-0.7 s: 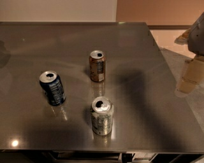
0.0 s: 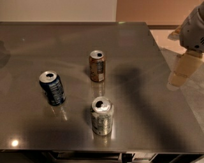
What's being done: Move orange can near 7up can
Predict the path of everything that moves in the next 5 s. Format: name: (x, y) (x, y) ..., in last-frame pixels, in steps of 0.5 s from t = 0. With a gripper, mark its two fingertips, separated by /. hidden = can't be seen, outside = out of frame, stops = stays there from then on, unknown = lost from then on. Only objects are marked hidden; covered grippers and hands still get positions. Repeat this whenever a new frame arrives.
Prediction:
robot gripper: (172, 88)/(169, 38) (163, 81)/(162, 34) (154, 74)/(155, 30) (147, 70)/(150, 28) (136, 69)/(140, 30) (123, 72)/(126, 34) (112, 74)/(114, 39) (106, 75)/(107, 40) (103, 75)/(103, 42) (101, 73)/(100, 45) (98, 67)/(97, 53)

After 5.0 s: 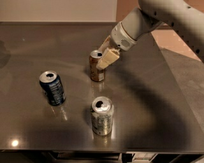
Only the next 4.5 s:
orange can: (97, 66) (102, 65) (106, 64) (113, 66) (125, 74) (129, 85) (129, 93) (128, 99) (125, 97) (122, 93)
robot gripper: (98, 67)/(97, 53) (104, 66)/(101, 52) (109, 65)/(106, 50) (117, 67)/(113, 51) (131, 76)/(122, 58) (137, 88)/(126, 68) (138, 97)/(125, 75) (137, 102)/(123, 81) (133, 101)/(120, 79) (140, 105)/(116, 70)

